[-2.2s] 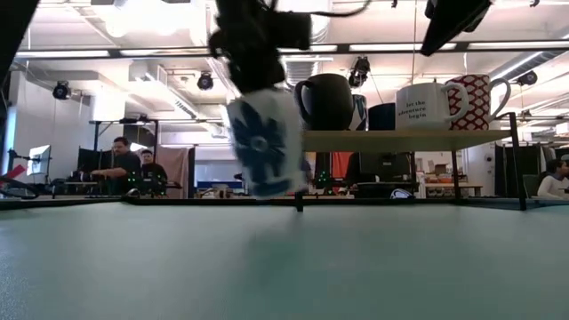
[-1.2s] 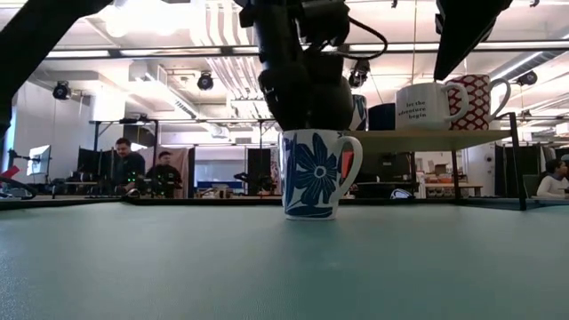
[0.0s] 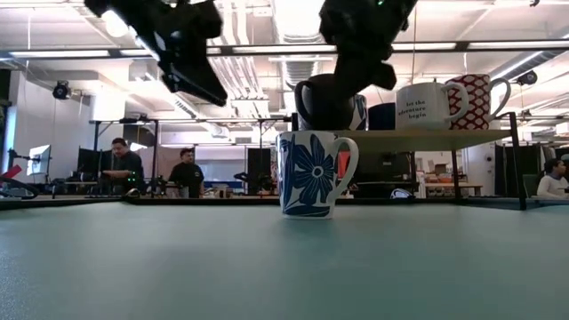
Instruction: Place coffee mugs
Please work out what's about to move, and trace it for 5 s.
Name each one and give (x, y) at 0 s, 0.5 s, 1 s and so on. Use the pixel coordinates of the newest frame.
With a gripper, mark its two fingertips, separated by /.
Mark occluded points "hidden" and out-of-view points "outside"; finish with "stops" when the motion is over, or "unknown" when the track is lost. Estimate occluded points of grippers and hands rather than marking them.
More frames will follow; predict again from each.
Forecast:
white mug with blue flowers: (313, 174) (314, 174) (318, 173) (328, 159) (349, 113) (366, 105) (384, 97) (388, 91) (379, 92) (377, 97) (375, 99)
robot's left gripper: (229, 95)/(231, 90) (201, 93)/(201, 88) (196, 99)/(195, 94) (196, 99)/(195, 94) (194, 101)/(193, 97) (192, 103)/(190, 100) (185, 109)/(182, 108) stops
robot's right gripper: (333, 89)/(335, 93) (322, 122)/(330, 128) (324, 150)/(330, 152) (333, 142)/(333, 142) (363, 95)/(363, 95) (401, 100)/(401, 100) (413, 76)/(413, 76) (405, 76)/(406, 76) (391, 78)/(391, 78) (391, 81)/(391, 81) (389, 86)/(389, 86)

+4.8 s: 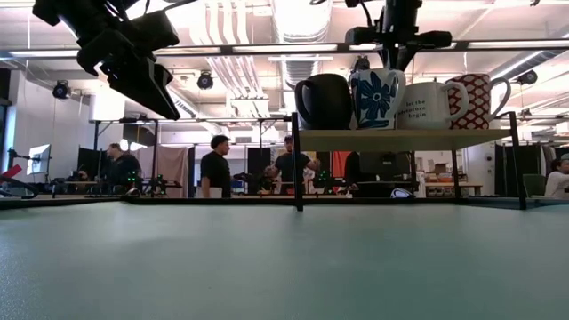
robot's left gripper: (183, 111)/(179, 109) (182, 111)/(179, 110) (182, 112)/(178, 110) (181, 112)/(178, 110) (188, 106)/(186, 103) (190, 102)/(190, 97) (193, 100)/(194, 93) (197, 96)/(198, 89) (198, 96)/(200, 89) (199, 100)/(202, 95) (199, 112)/(202, 107)
robot's right gripper: (390, 84)/(390, 84) (386, 87)/(386, 87) (385, 87)/(385, 87) (382, 84)/(389, 85) (372, 59)/(377, 60) (385, 21)/(388, 23) (405, 45)/(406, 47) (430, 89)/(430, 92) (439, 115)/(439, 118) stops

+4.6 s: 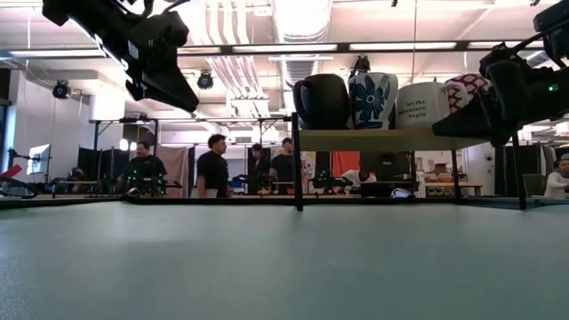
robot's left gripper: (199, 102)/(202, 97) (199, 108)/(202, 104) (178, 109)/(179, 103) (161, 103)/(162, 96) (154, 90)/(155, 82) (155, 102)/(156, 94) (158, 92)/(159, 84) stops
robot's right gripper: (438, 117)/(438, 119) (438, 117)/(438, 119) (438, 117)/(438, 119) (438, 117)/(438, 119) (438, 117)/(438, 119) (438, 117)/(438, 119) (438, 117)/(438, 119) (438, 109)/(439, 112) (444, 79)/(444, 83) (449, 65)/(448, 70) (451, 60)/(451, 65)

